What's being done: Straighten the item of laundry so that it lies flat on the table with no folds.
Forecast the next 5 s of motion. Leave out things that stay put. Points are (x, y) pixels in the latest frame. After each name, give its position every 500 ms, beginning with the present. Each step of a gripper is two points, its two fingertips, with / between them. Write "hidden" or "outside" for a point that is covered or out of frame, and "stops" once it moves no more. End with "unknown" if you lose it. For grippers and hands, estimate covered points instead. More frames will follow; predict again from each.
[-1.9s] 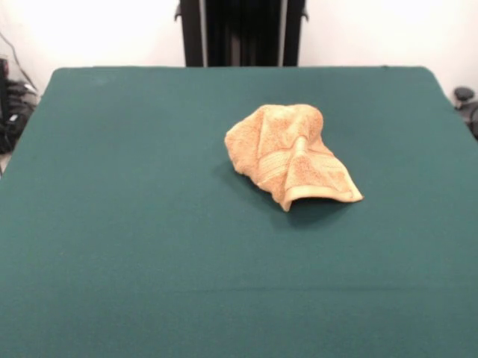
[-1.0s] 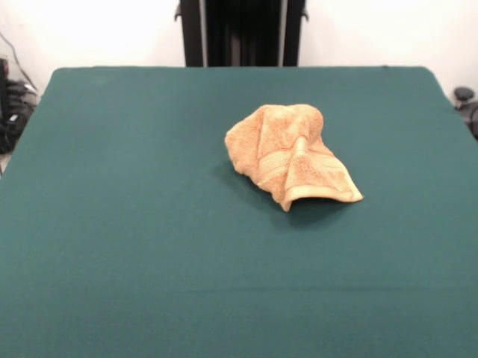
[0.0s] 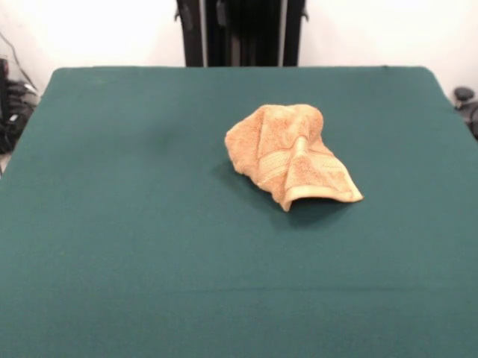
orange towel: (290, 154) (290, 154) (290, 154) (290, 154) (290, 154) (292, 166) (293, 180) (270, 198) (255, 202) (249, 202) (249, 202)
red two-finger gripper: (189, 30)/(223, 25) (202, 69)/(235, 62) (224, 102)/(257, 93) (246, 120)/(279, 110) (252, 123)/(286, 115) (255, 131)/(293, 123) (262, 138)/(305, 131) (258, 145)/(301, 140) (255, 146)/(296, 141) (250, 142)/(290, 139) (242, 143)/(283, 142)

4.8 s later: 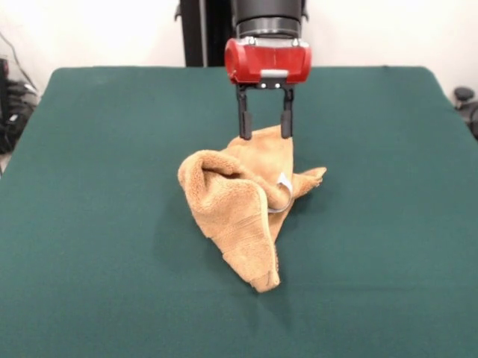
orange towel: (249, 202) (249, 201) (242, 201) (236, 201) (233, 203) (233, 203) (236, 203) (249, 192) (268, 164) (272, 144) (273, 140)
red two-finger gripper: (246, 139)/(286, 138) (236, 148)/(279, 147) (213, 165)/(255, 162) (195, 181)/(235, 176) (190, 191)/(229, 186) (192, 191)/(226, 187) (200, 188)/(217, 185) (217, 165)/(233, 163) (247, 127)/(263, 127) (261, 110)/(283, 105) (264, 106)/(294, 96)

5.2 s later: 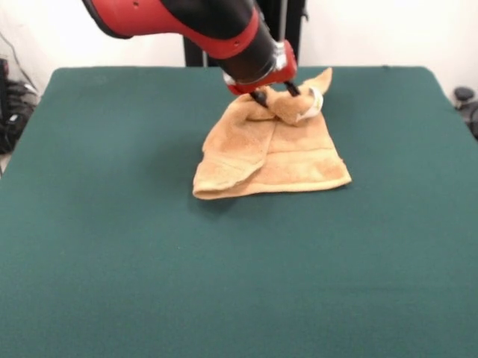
orange towel: (273, 139) (270, 142) (270, 142) (270, 142) (270, 142) (270, 143) (270, 144) (270, 146) (270, 149) (266, 151) (264, 154)
red two-finger gripper: (265, 105)/(297, 95) (257, 128)/(290, 120) (242, 142)/(279, 139) (223, 142)/(261, 139) (222, 163)/(258, 160) (223, 180)/(259, 177) (224, 182)/(259, 180) (226, 185)/(260, 183) (221, 191)/(254, 190) (198, 200)/(234, 199) (193, 205)/(230, 204)

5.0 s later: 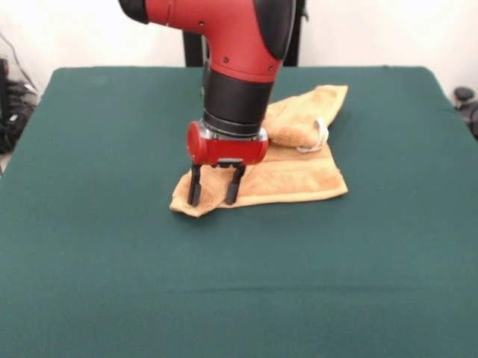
orange towel: (264, 154) (263, 149) (264, 145) stops
red two-finger gripper: (193, 205)/(230, 204) (193, 195)/(230, 193) (195, 180)/(232, 180) (195, 180)/(233, 178) (195, 183)/(232, 180) (197, 174)/(234, 169) (198, 161)/(234, 156) (198, 160)/(234, 155) (188, 149)/(225, 145) (156, 123)/(194, 120) (127, 106)/(167, 105)

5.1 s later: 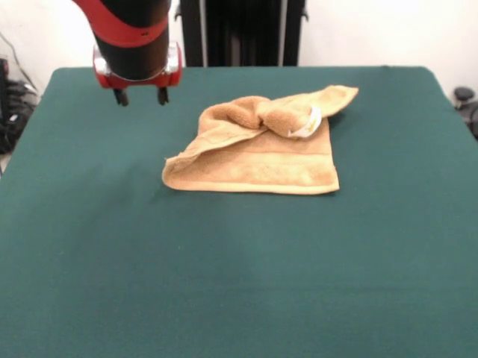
red two-finger gripper: (123, 105)/(164, 104) (115, 127)/(158, 126) (143, 129)/(187, 128) (194, 107)/(237, 106) (229, 101)/(270, 100) (253, 98)/(294, 96) (259, 101)/(299, 100) (257, 114)/(293, 113) (254, 123)/(287, 122) (256, 121)/(288, 120) (259, 110)/(292, 109)

